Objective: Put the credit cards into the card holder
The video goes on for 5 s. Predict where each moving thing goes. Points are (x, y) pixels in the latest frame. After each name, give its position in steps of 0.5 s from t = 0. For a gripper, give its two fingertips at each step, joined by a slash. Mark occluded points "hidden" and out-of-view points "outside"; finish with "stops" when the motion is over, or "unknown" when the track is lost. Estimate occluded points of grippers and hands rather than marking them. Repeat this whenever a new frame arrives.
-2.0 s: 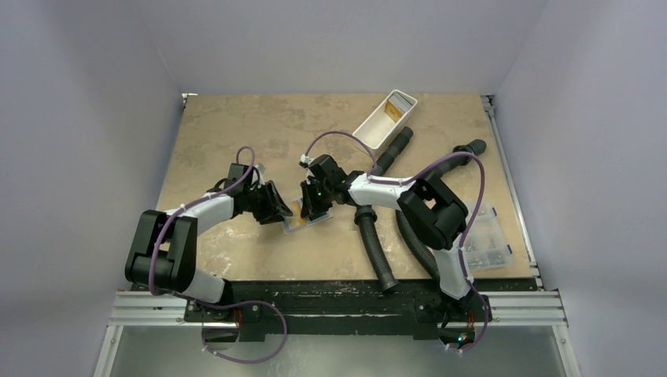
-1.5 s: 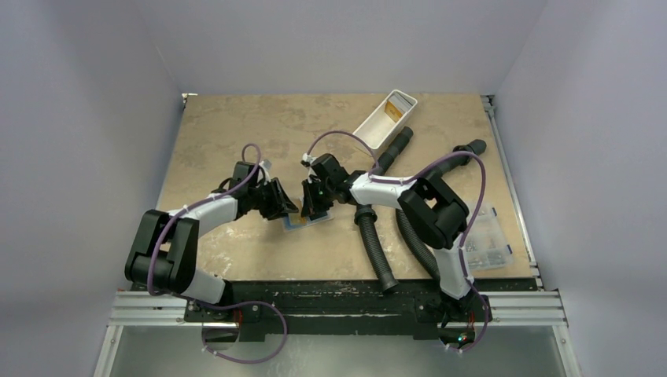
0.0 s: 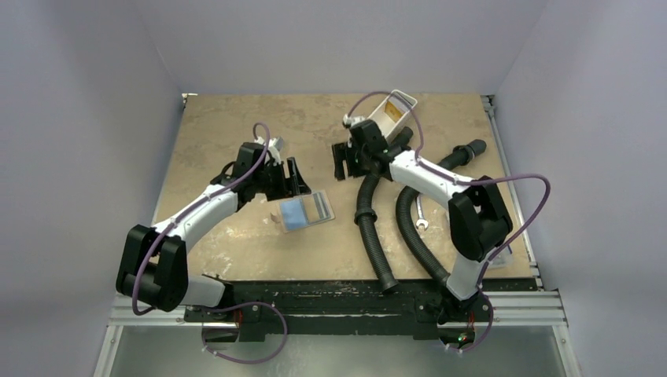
orange credit card: (394, 109) hidden hidden hidden hidden hidden hidden hidden (366, 116) (331, 151) (313, 169)
robot's left gripper: (293, 194)/(310, 191) (290, 186)/(308, 187) (289, 186)/(308, 188) (289, 186)/(308, 188) (289, 186)/(308, 188) (289, 186)/(308, 188) (289, 186)/(308, 188) (290, 188)/(308, 189) (298, 188)/(314, 187) (310, 181)/(315, 173) (309, 174)/(311, 172)
robot's right gripper: (337, 174)/(358, 169) (387, 110)/(412, 101) (393, 115)/(410, 104) (394, 110)/(410, 100) (393, 114)/(407, 105) (398, 110)/(404, 106) (400, 108)/(402, 106) (405, 95)/(405, 95) (389, 109)/(389, 109) (331, 170)/(331, 170) (319, 170)/(319, 170)

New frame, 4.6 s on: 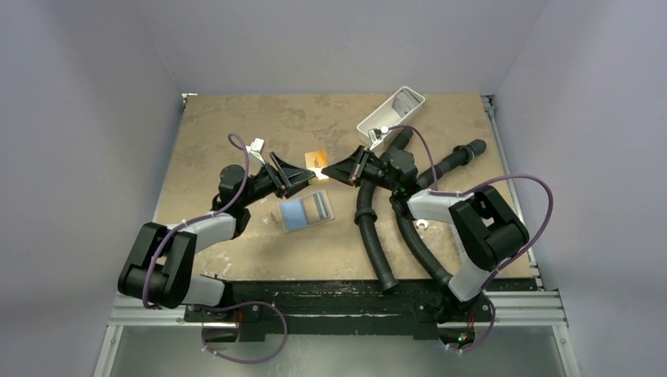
orange credit card: (317, 166) (312, 171) (293, 199) (298, 217) (297, 219) (299, 217) (301, 210) (303, 207) (305, 207) (307, 207) (312, 210)
robot's left gripper: (311, 181)/(314, 173) (310, 175)/(310, 174) (289, 199)/(290, 198) (294, 218)/(294, 217) (294, 220)/(294, 220) (295, 217)/(296, 217) (298, 209)/(298, 209) (304, 209)/(304, 209) (301, 208)/(301, 207) (304, 208)/(304, 208) (303, 216)/(306, 214)
robot's right gripper: (323, 169)/(323, 169) (319, 174)/(319, 174) (313, 190)/(318, 190) (320, 202)/(320, 202) (320, 202)/(320, 202) (320, 202)/(320, 202) (320, 202)/(320, 202) (320, 201)/(320, 201) (320, 201)/(320, 201) (321, 201)/(321, 201) (332, 201)/(336, 200)

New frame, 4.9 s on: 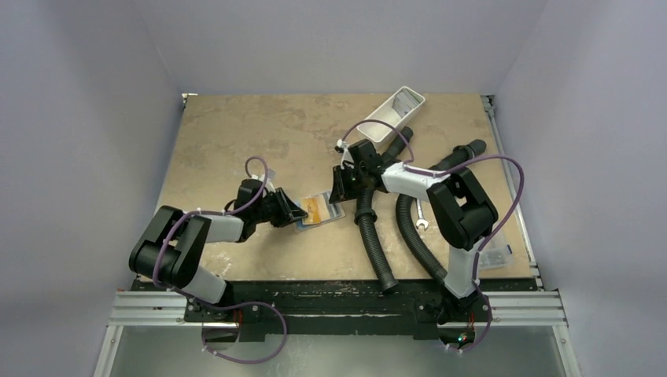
orange credit card: (312, 210) (313, 210) (314, 207) (320, 204) (324, 205) (323, 207) (322, 208) stops
robot's left gripper: (304, 215)/(307, 213) (307, 214)/(308, 213) (307, 210)/(308, 210) (314, 210)/(315, 210) (317, 208)/(319, 207) (315, 214)/(322, 211) (312, 215)/(323, 212) (312, 216)/(324, 214) (308, 215)/(321, 213) (300, 183)/(317, 184) (296, 181)/(312, 185)
robot's right gripper: (330, 201)/(333, 200) (335, 203)/(339, 203) (334, 204)/(336, 203) (333, 205)/(334, 204) (334, 203)/(334, 203) (331, 206)/(331, 205) (330, 207)/(330, 207) (328, 209)/(328, 209) (329, 208)/(335, 207) (347, 162)/(362, 159) (390, 102)/(410, 95)

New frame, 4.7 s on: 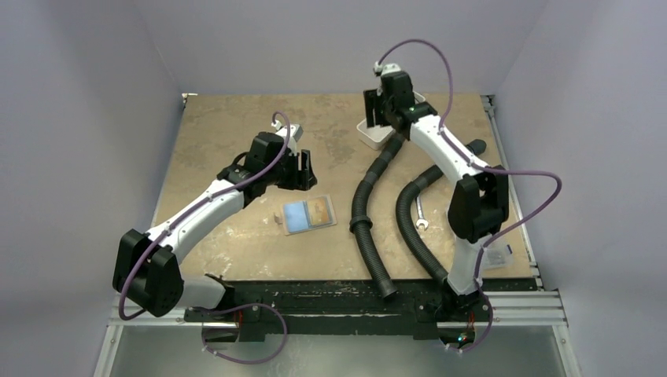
robot's right gripper: (369, 119)/(389, 116) (394, 104)/(412, 95) (398, 109)/(413, 99) (399, 106)/(414, 96) (402, 110)/(415, 102) (405, 107)/(412, 103) (406, 106)/(412, 103) (410, 98)/(413, 96) (408, 97)/(408, 97) (431, 95)/(438, 95) (424, 94)/(443, 95)

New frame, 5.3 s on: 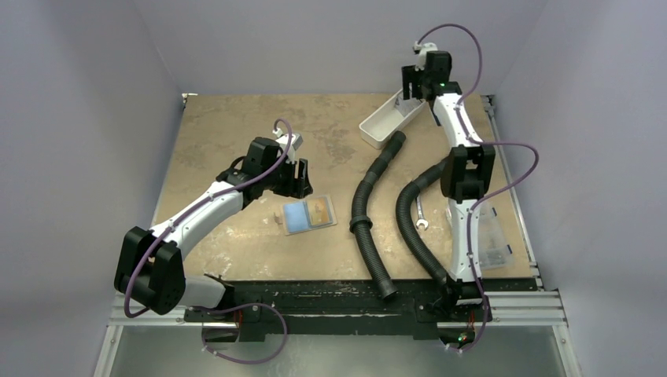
silver printed credit card: (404, 104) hidden hidden hidden hidden hidden hidden hidden hidden (371, 127) (354, 147)
robot's left gripper: (295, 186)/(311, 190) (295, 185)/(311, 189) (295, 185)/(311, 189) (295, 186)/(311, 190) (296, 186)/(312, 189) (296, 186)/(312, 190) (296, 187)/(312, 190) (297, 187)/(312, 190) (303, 188)/(318, 190) (324, 164)/(330, 160) (336, 154)/(337, 151)
robot's right gripper: (405, 92)/(425, 89) (398, 105)/(416, 97) (404, 108)/(416, 102) (407, 105)/(412, 102) (408, 104)/(409, 103) (407, 100)/(408, 99) (406, 100)/(407, 99) (405, 96)/(406, 96) (395, 100)/(395, 100) (375, 135)/(375, 136) (362, 156)/(361, 156)

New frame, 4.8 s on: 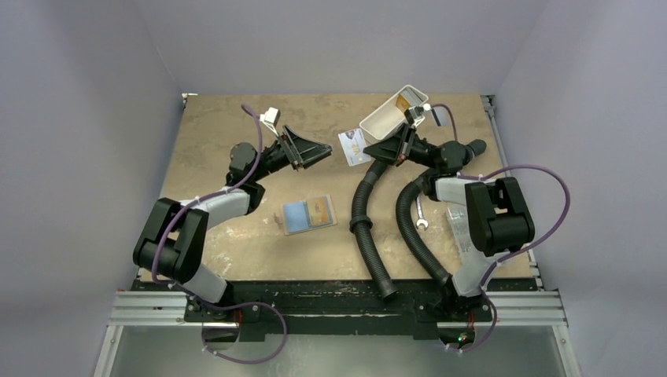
silver printed credit card: (354, 147) (354, 149) (354, 151) (353, 152) (354, 150) (354, 148) (357, 145) (372, 127) (381, 117) (386, 112) (389, 106)
silver card with black stripe: hidden hidden hidden (349, 155) (350, 153) (351, 151) (354, 146) (369, 128) (378, 118) (377, 121) (373, 123)
robot's left gripper: (330, 152)/(331, 148) (340, 155)/(340, 154) (340, 156)/(340, 154) (340, 157)/(341, 156) (346, 157)/(346, 156) (347, 155)/(347, 154) (350, 144)/(350, 144) (368, 129)/(368, 128) (375, 118)/(375, 118) (371, 124)/(372, 123) (371, 124)/(371, 124)
robot's right gripper: (365, 149)/(365, 149) (362, 156)/(362, 156) (362, 155)/(362, 156) (362, 155)/(362, 156) (362, 158)/(361, 158) (360, 159)/(360, 159) (363, 149)/(363, 149) (379, 131)/(379, 132) (387, 120)/(387, 120) (392, 117)/(392, 117) (397, 108)/(397, 108)

